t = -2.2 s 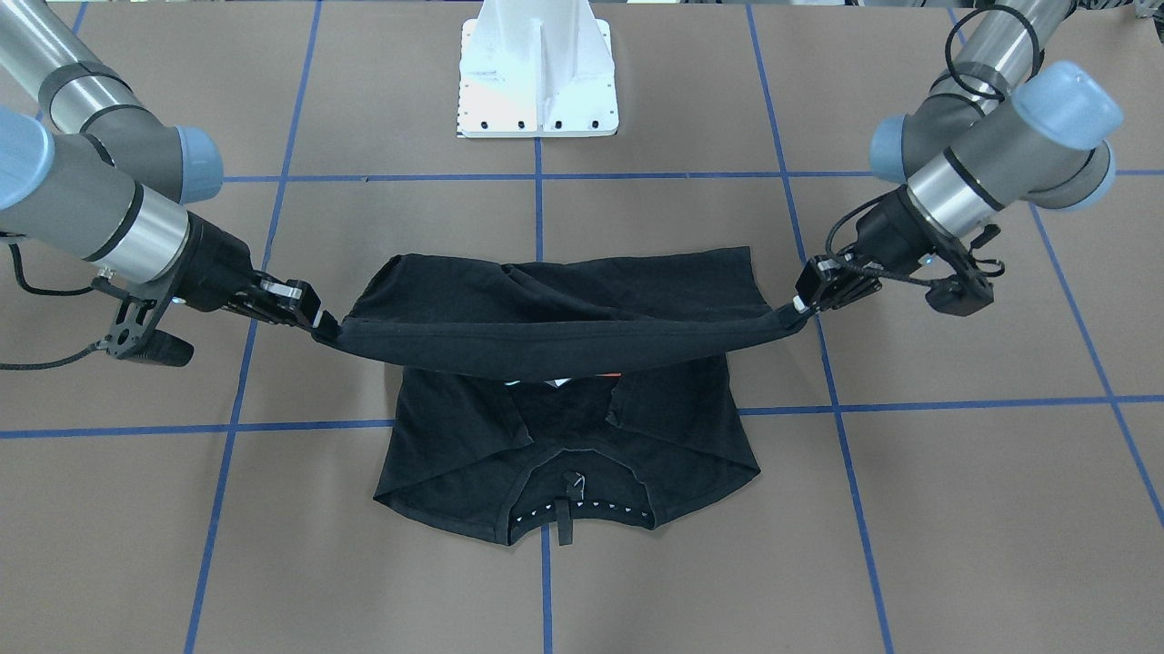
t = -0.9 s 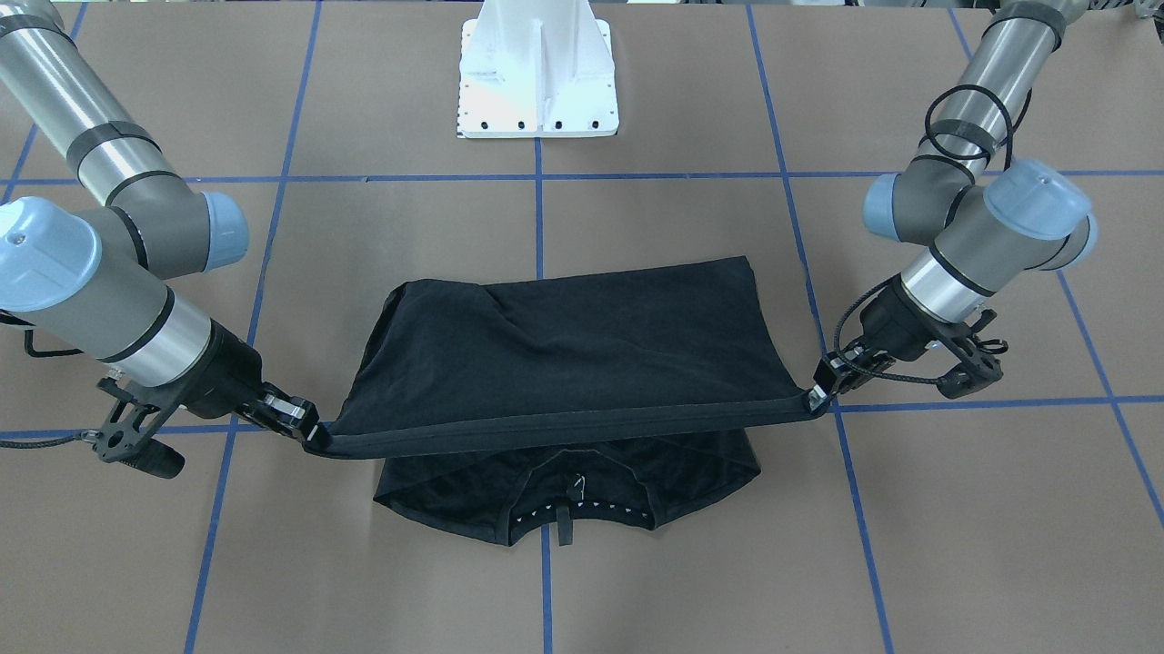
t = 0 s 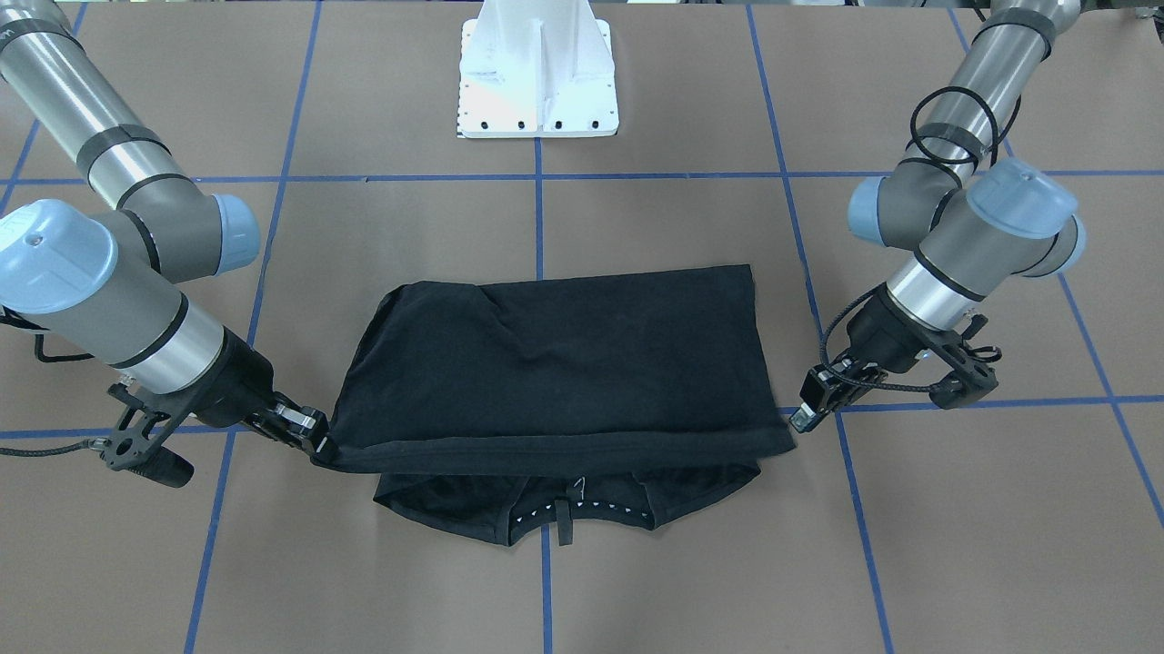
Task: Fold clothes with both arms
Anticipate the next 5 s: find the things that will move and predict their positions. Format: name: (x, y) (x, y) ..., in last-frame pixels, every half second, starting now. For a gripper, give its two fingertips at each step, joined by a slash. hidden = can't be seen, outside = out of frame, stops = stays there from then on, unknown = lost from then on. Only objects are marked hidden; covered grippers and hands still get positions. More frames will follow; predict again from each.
black T-shirt: (567, 400) (567, 400) (567, 400) (567, 400) (567, 400) (567, 400) (567, 400) (566, 396) (549, 344) (531, 292) (517, 249)
robot's left gripper: (800, 426)/(796, 427) (824, 427)/(794, 433) (829, 413)/(788, 418) (822, 392)/(780, 392) (812, 368)/(766, 365) (815, 366)/(770, 364) (822, 367)/(777, 366) (825, 367)/(781, 368) stops
robot's right gripper: (332, 455)/(329, 454) (348, 458)/(310, 447) (400, 379)/(346, 371) (428, 318)/(377, 309) (416, 300)/(367, 288) (418, 295)/(371, 285) (413, 291)/(393, 286) (409, 278)/(408, 278) (413, 212)/(412, 211) (439, 91)/(438, 91) (455, 50)/(453, 50)

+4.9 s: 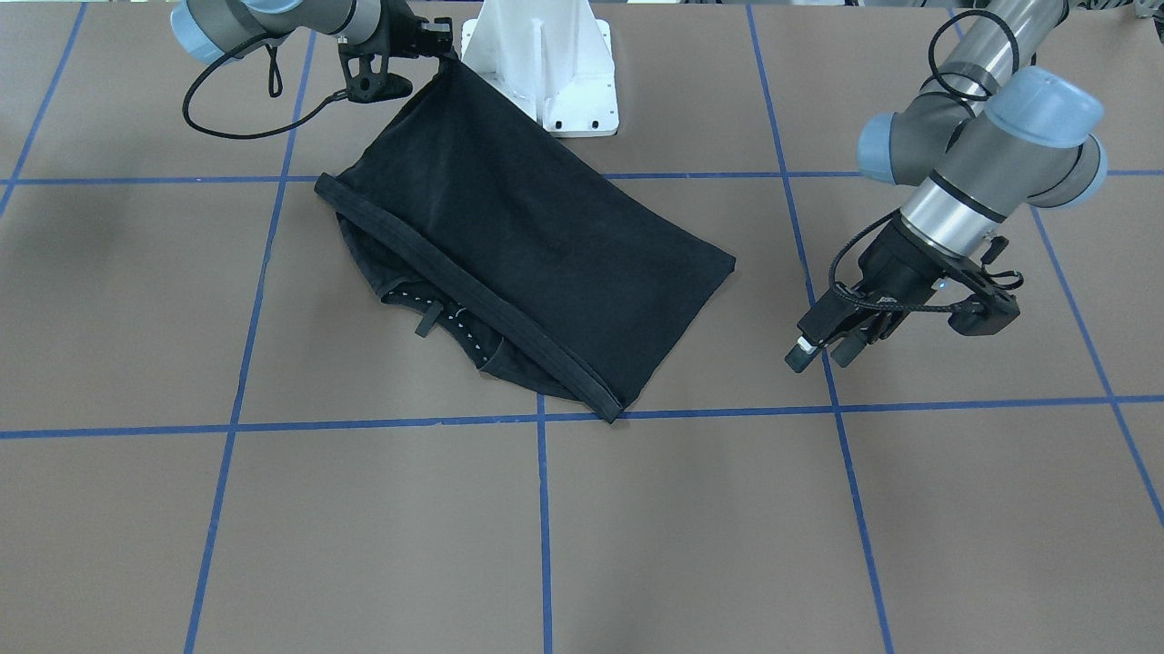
black T-shirt: (516, 249) (518, 251) (518, 253) (518, 253) (518, 253) (518, 253) (518, 253) (520, 253) (524, 255) (534, 281) (546, 320)
robot's left gripper: (834, 363)/(792, 367) (790, 324)/(747, 324) (759, 267)/(719, 268) (740, 263)/(700, 268) (740, 263)/(701, 270) (734, 260)/(697, 266) (726, 262)/(698, 267) (717, 264)/(705, 266) (719, 264)/(718, 264) (752, 306)/(751, 307) (738, 405)/(737, 405)
robot's right gripper: (453, 54)/(452, 54) (475, 62)/(439, 70) (444, 119)/(396, 129) (425, 148)/(378, 157) (431, 150)/(383, 159) (430, 151)/(382, 160) (428, 152)/(380, 162) (427, 152)/(379, 161) (424, 154)/(376, 163) (420, 162)/(372, 170) (412, 170)/(365, 178)

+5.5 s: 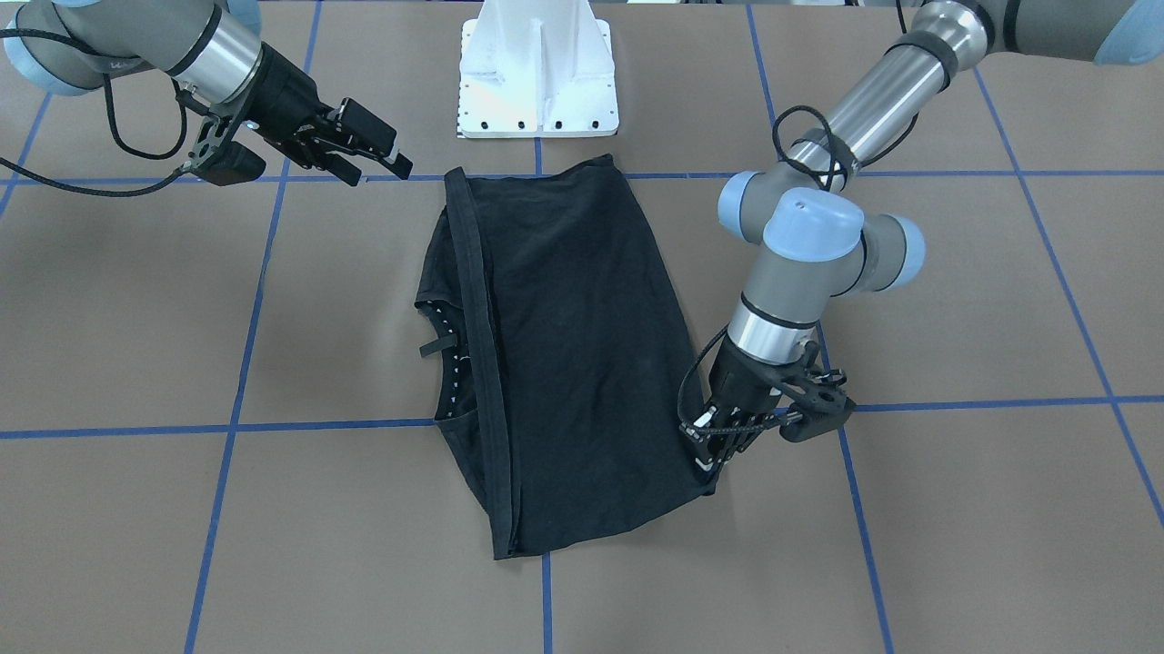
black T-shirt: (558, 358) (563, 368) (568, 378) stops
robot's left gripper: (705, 480)/(704, 481) (694, 531)/(691, 532) (723, 529)/(682, 543) (766, 500)/(714, 512) (836, 429)/(783, 427) (863, 379)/(811, 370) stops
robot's right gripper: (408, 174)/(361, 181) (405, 176)/(358, 183) (402, 188)/(355, 195) (421, 214)/(367, 225) (472, 223)/(409, 234) (511, 233)/(451, 243) (509, 239)/(451, 249) (503, 238)/(445, 248) (508, 233)/(450, 244) (507, 225)/(450, 235) (506, 218)/(450, 228)

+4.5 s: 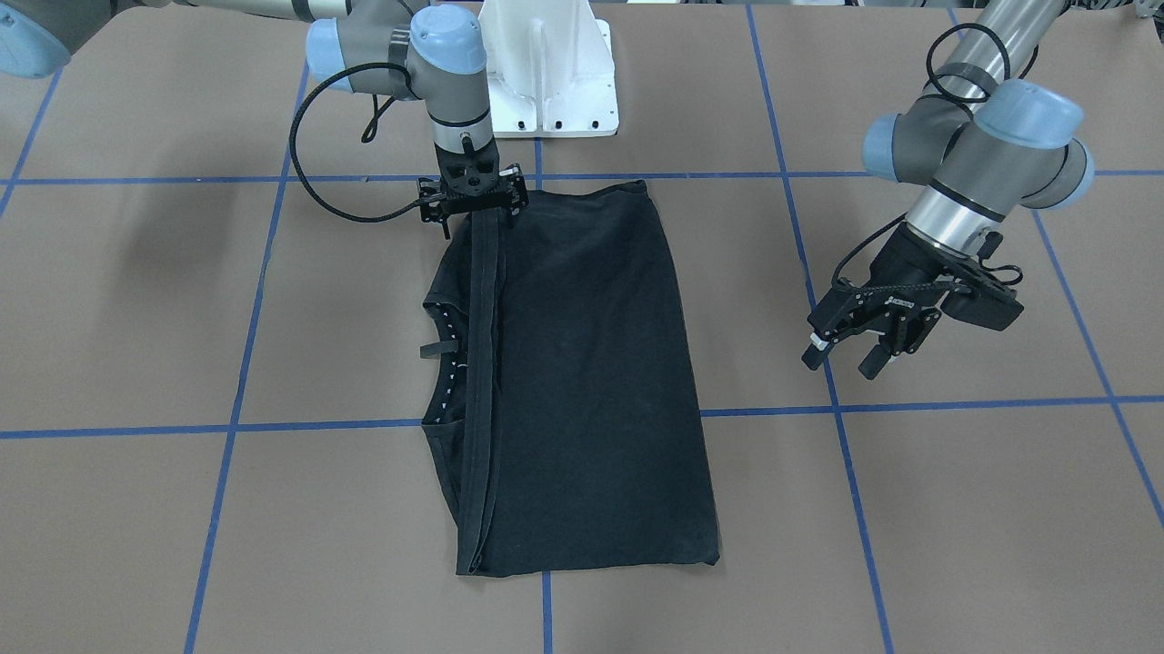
robot's right gripper: (507, 225)/(450, 235) (506, 218)/(450, 228) (502, 217)/(447, 227) (499, 217)/(444, 226) (487, 210)/(430, 218) (482, 208)/(424, 216) (499, 201)/(442, 210) (497, 196)/(442, 206) (491, 199)/(436, 207) (471, 212)/(414, 220) (435, 221)/(376, 229)

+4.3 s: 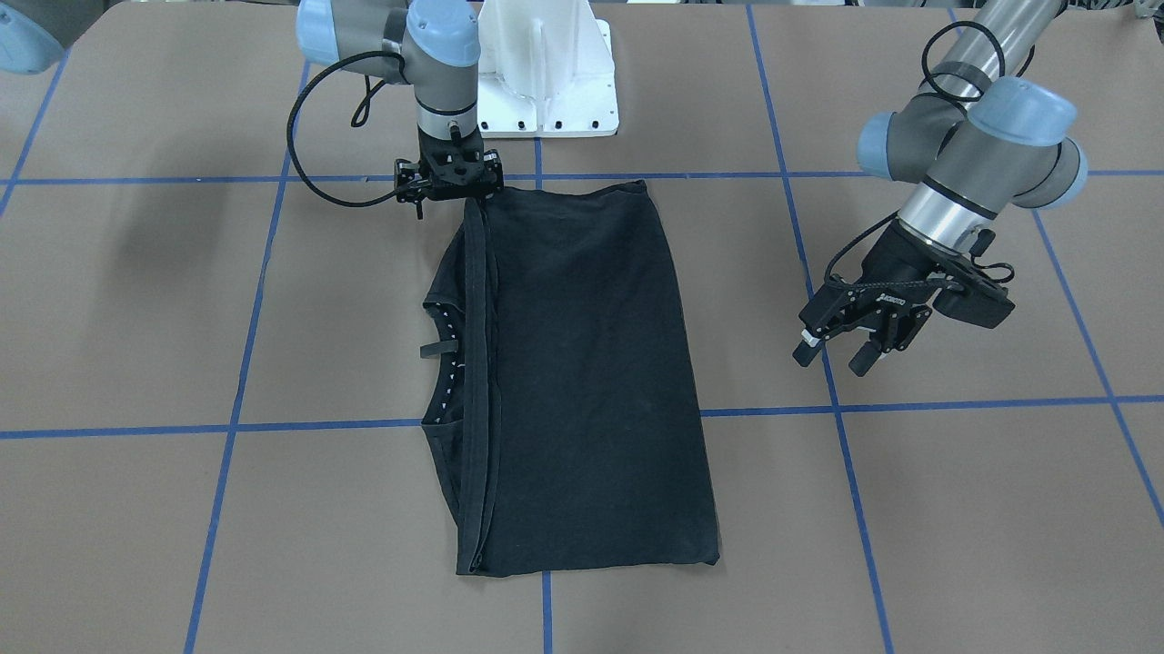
robot's right gripper: (479, 207)/(423, 215) (446, 220)/(388, 227) (444, 217)/(384, 226) (487, 227)/(426, 240) (496, 260)/(437, 272) (492, 266)/(433, 277) (486, 271)/(427, 282) (469, 282)/(409, 292) (451, 293)/(389, 304) (474, 280)/(413, 293) (482, 269)/(422, 283)

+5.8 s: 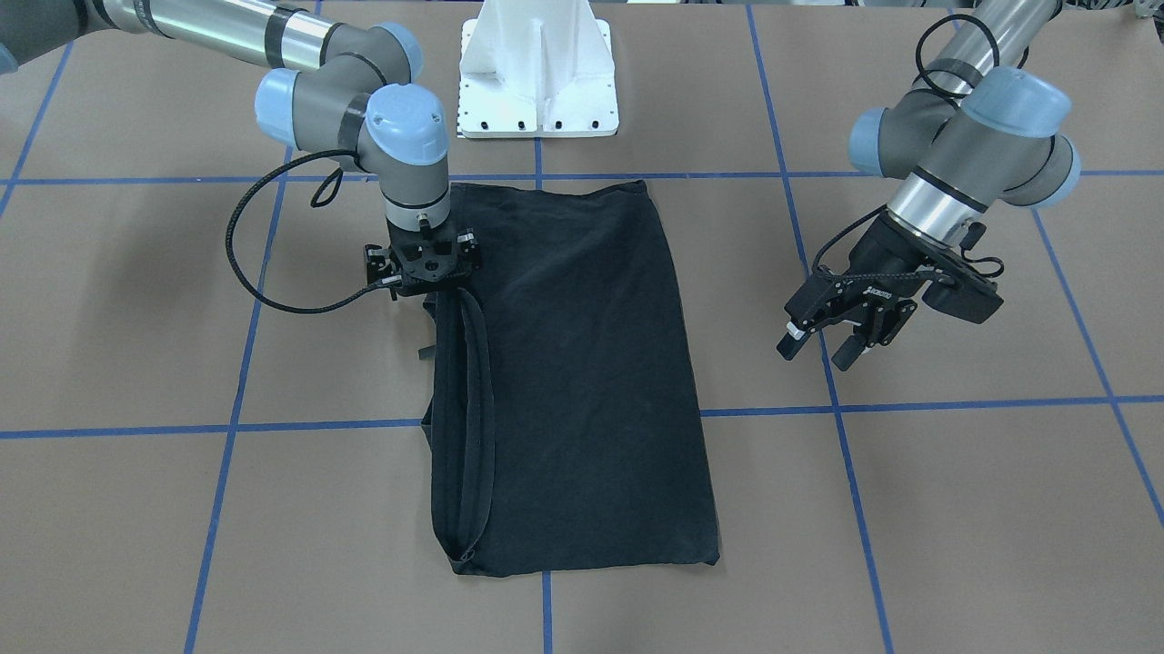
robot's left gripper: (835, 367)/(785, 356) (835, 368)/(785, 357) (837, 368)/(786, 358) (838, 370)/(788, 360) (837, 370)/(787, 361) (836, 369)/(786, 360) (834, 368)/(783, 358) (831, 368)/(781, 358) (830, 366)/(779, 356) (812, 354)/(761, 338) (757, 312)/(710, 293)
robot's right gripper: (457, 284)/(397, 295) (434, 296)/(373, 307) (452, 295)/(387, 309) (487, 324)/(423, 338) (488, 344)/(425, 358) (481, 345)/(418, 358) (468, 350)/(404, 362) (429, 364)/(364, 377) (418, 365)/(350, 379) (452, 349)/(383, 367) (456, 295)/(386, 313)

